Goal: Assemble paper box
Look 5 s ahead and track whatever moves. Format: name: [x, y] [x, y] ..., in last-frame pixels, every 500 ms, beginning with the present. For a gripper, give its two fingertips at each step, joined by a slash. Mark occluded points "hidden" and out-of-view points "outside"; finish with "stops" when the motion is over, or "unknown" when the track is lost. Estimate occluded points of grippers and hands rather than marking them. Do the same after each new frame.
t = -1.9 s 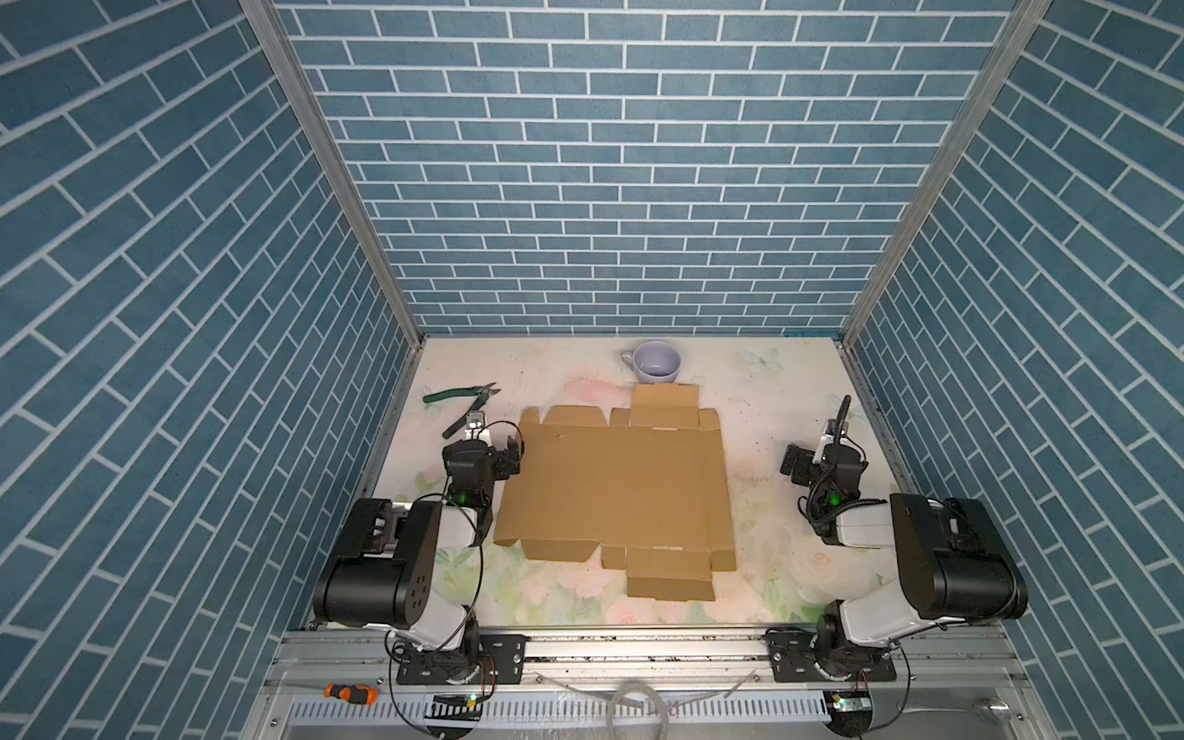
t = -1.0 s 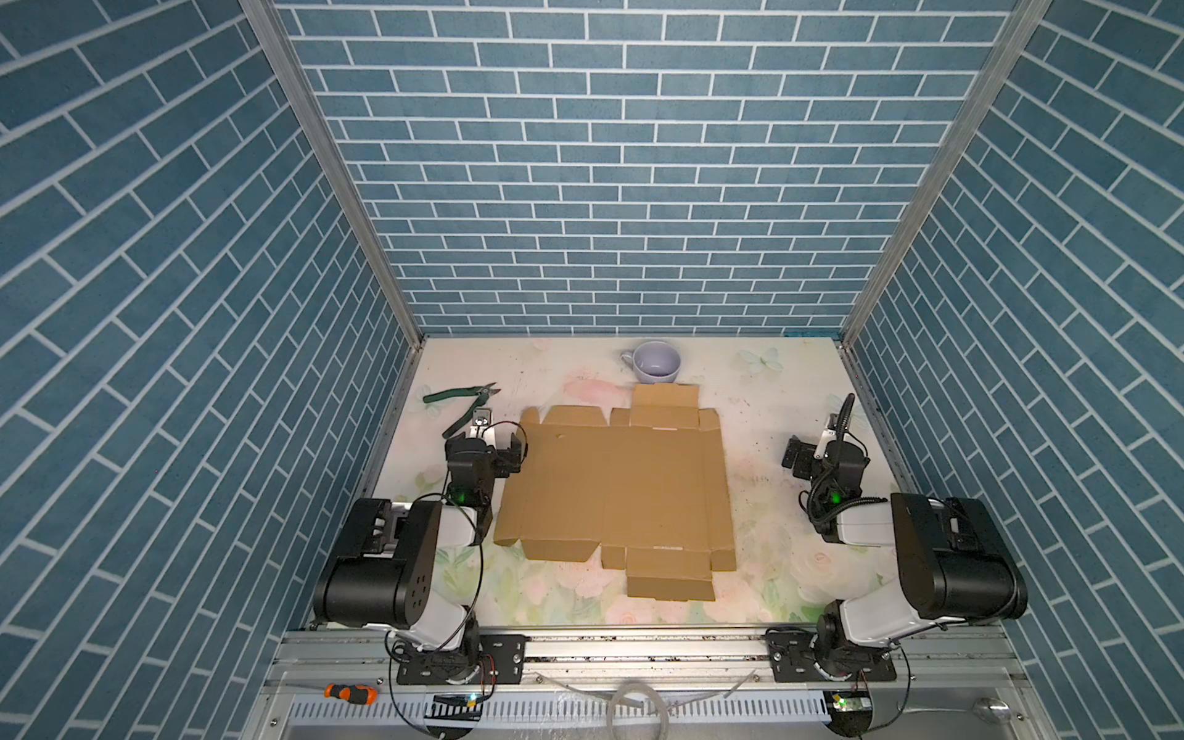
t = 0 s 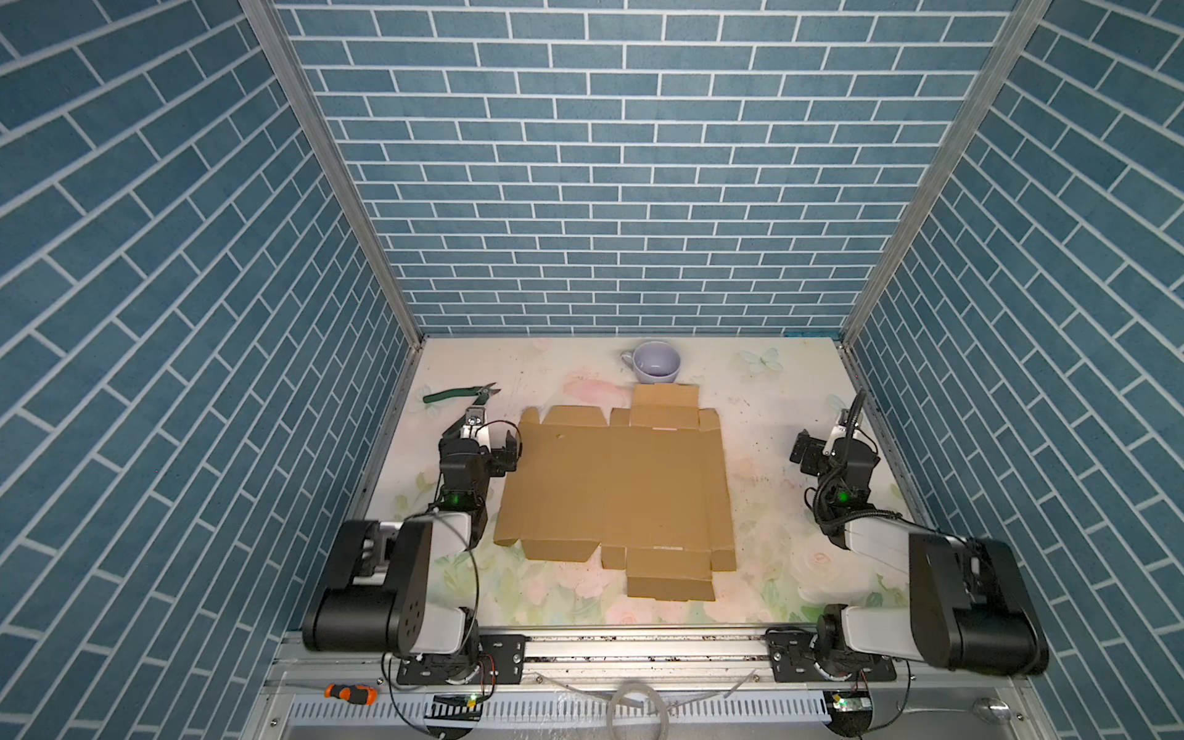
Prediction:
brown cardboard box blank: [620, 488] [620, 488] [620, 488] [620, 488] [622, 488] [632, 490] [641, 489] [646, 485] [651, 482] [647, 491] [642, 496]
robot's left gripper: [461, 432]/[508, 433] [421, 437]/[466, 411] [464, 458]/[500, 438] [491, 486]/[526, 468] [504, 500]/[533, 483] [513, 508]/[542, 491] [511, 526]/[540, 509] [510, 462]/[540, 452] [597, 409]/[625, 413] [633, 370]/[657, 385] [635, 356]/[653, 377]
robot's right gripper: [804, 433]/[851, 444] [817, 404]/[854, 429] [749, 450]/[775, 470] [713, 486]/[740, 502] [708, 478]/[722, 486] [714, 478]/[726, 483] [729, 475]/[730, 475] [736, 447]/[737, 447] [721, 424]/[722, 424] [709, 424]/[710, 423] [701, 422]/[702, 421]

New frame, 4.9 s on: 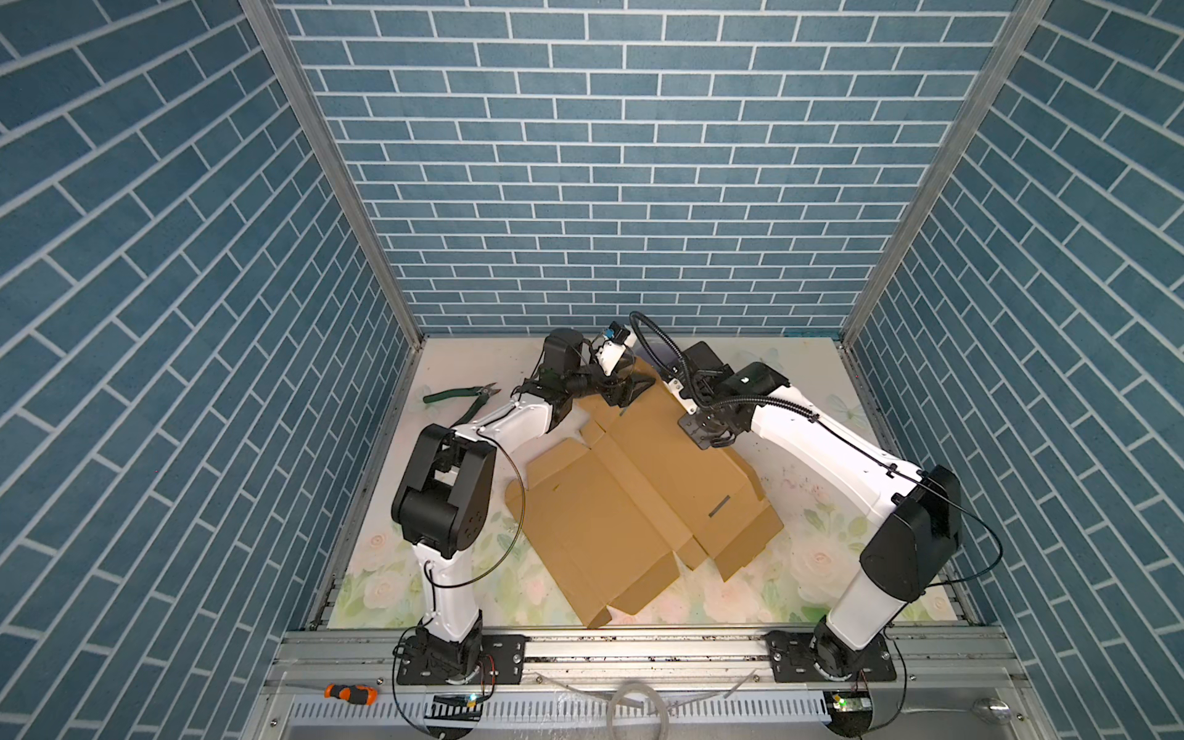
robot's left gripper: [635, 359]/[653, 380] [630, 346]/[647, 370] [633, 376]/[639, 385] [637, 382]/[641, 386] [622, 384]/[631, 390] [581, 370]/[602, 382] [552, 437]/[578, 433] [576, 443]/[591, 442] [567, 437]/[590, 435] [587, 432]/[602, 431] [591, 426]/[599, 427]

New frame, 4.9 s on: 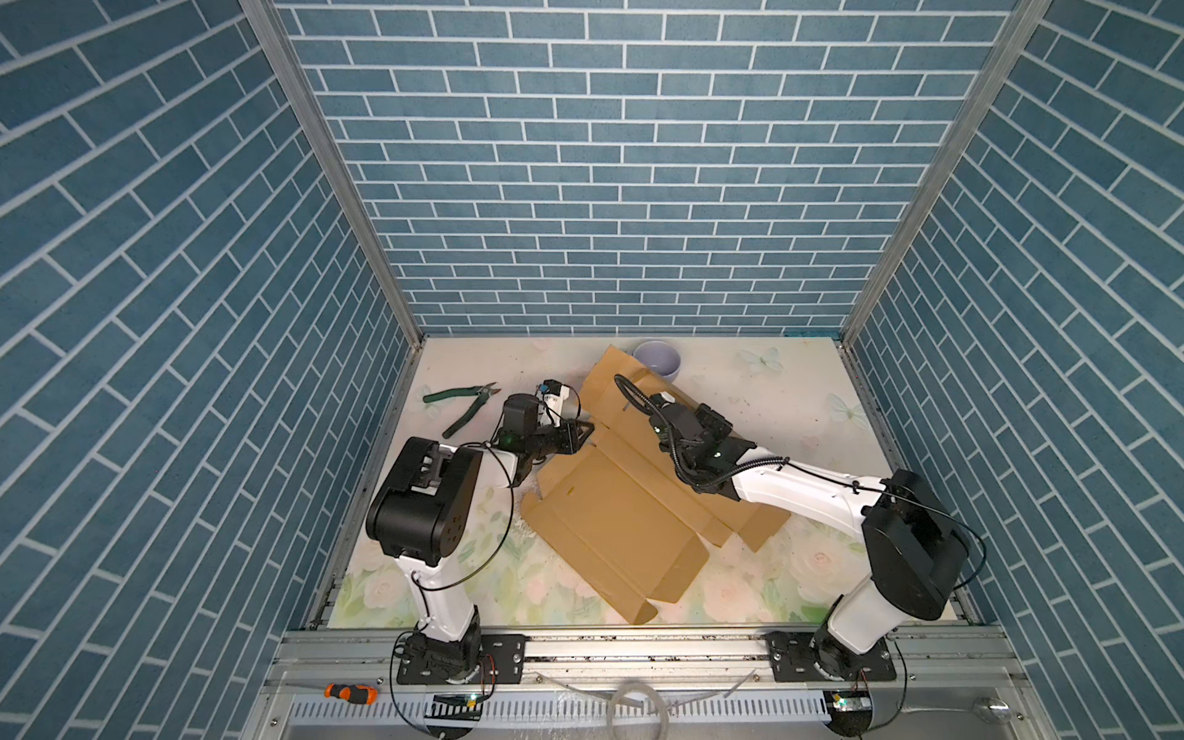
brown cardboard box blank: [648, 485] [646, 489] [644, 493] [644, 490] [644, 489] [645, 490] [646, 493] [646, 501] [645, 507] stops
robot's left gripper: [586, 427]/[594, 427] [597, 429]/[605, 431] [609, 441]/[620, 445] [573, 397]/[597, 404] [557, 372]/[582, 382] [580, 381]/[587, 385] [595, 392]/[596, 393] [604, 405]/[605, 406] [594, 424]/[595, 424] stops
robot's right gripper: [706, 414]/[706, 414] [705, 418]/[705, 418] [696, 420]/[697, 420] [693, 412]/[693, 411] [690, 410]/[690, 409] [687, 410]/[688, 410] [693, 408]/[693, 408] [688, 415]/[688, 414] [676, 431]/[676, 430] [677, 439]/[678, 438] [673, 454]/[685, 441]

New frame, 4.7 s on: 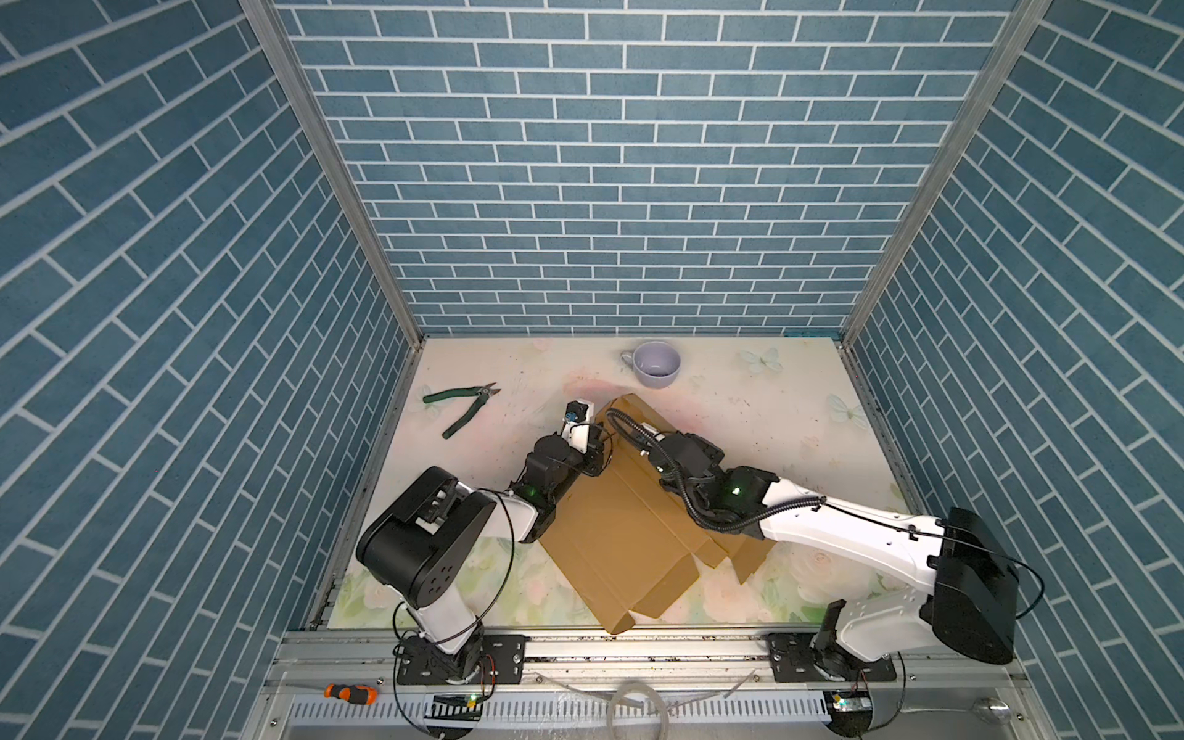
robot's left gripper: [601, 425]/[602, 425] [603, 426]/[604, 426] [603, 426]/[604, 427] [604, 426]/[605, 427] [606, 426]/[607, 426] [609, 429]/[620, 435] [589, 403]/[611, 414] [562, 359]/[582, 366] [564, 388]/[582, 392] [581, 361]/[595, 368] [597, 392]/[608, 402]
robot's right gripper: [679, 444]/[682, 441] [663, 464]/[680, 451] [644, 435]/[669, 434] [649, 418]/[665, 427] [653, 428]/[669, 435] [653, 431]/[670, 435] [655, 433]/[672, 435] [656, 444]/[674, 444] stops

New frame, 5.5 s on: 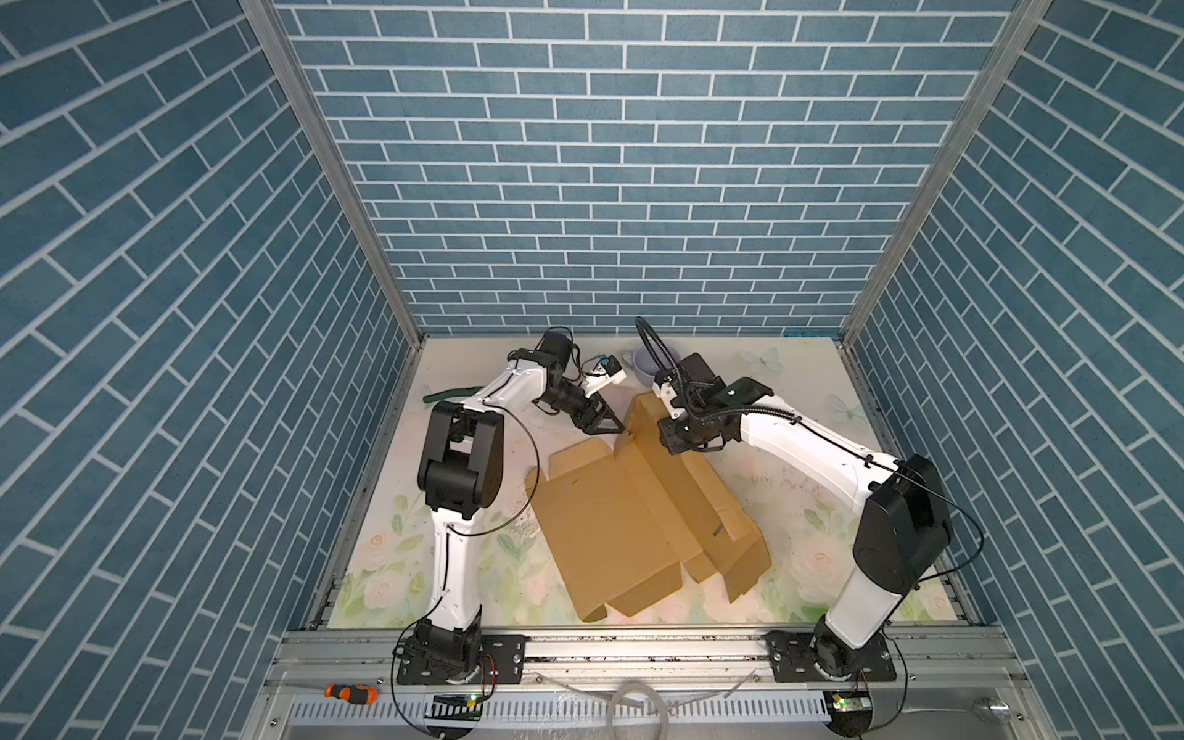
robot's left gripper: [612, 414]/[621, 428] [616, 420]/[628, 437] [617, 415]/[628, 432] [622, 417]/[634, 434] [629, 411]/[639, 424] [633, 414]/[637, 418] [633, 409]/[634, 410] [623, 414]/[625, 415] [620, 410]/[626, 415] [621, 398]/[634, 407] [632, 389]/[644, 398]
robot's right gripper: [662, 441]/[674, 436] [661, 442]/[673, 437] [660, 438]/[672, 433] [660, 438]/[672, 433] [660, 435]/[673, 430] [653, 437]/[672, 431] [653, 429]/[677, 424] [659, 409]/[681, 414] [656, 421]/[676, 424] stops

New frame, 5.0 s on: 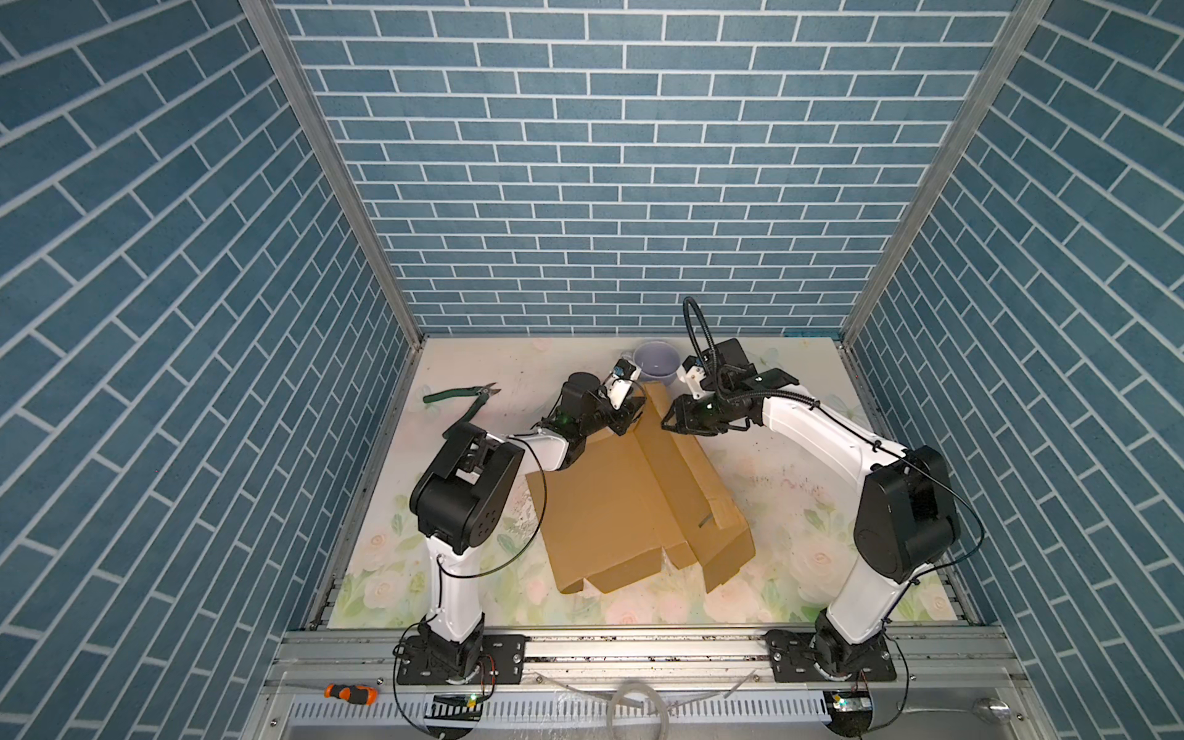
robot's left gripper: [632, 389]/[644, 398] [641, 398]/[642, 399] [641, 392]/[649, 399] [637, 402]/[639, 403] [603, 403]/[605, 403] [572, 403]/[573, 403] stops
robot's right gripper: [662, 426]/[677, 427] [665, 425]/[679, 426] [665, 428]/[678, 428] [661, 425]/[681, 425] [653, 408]/[679, 410] [722, 393]/[754, 404] [698, 411]/[725, 432] [683, 411]/[702, 428] [694, 420]/[722, 440] [687, 413]/[720, 433] [682, 407]/[702, 421]

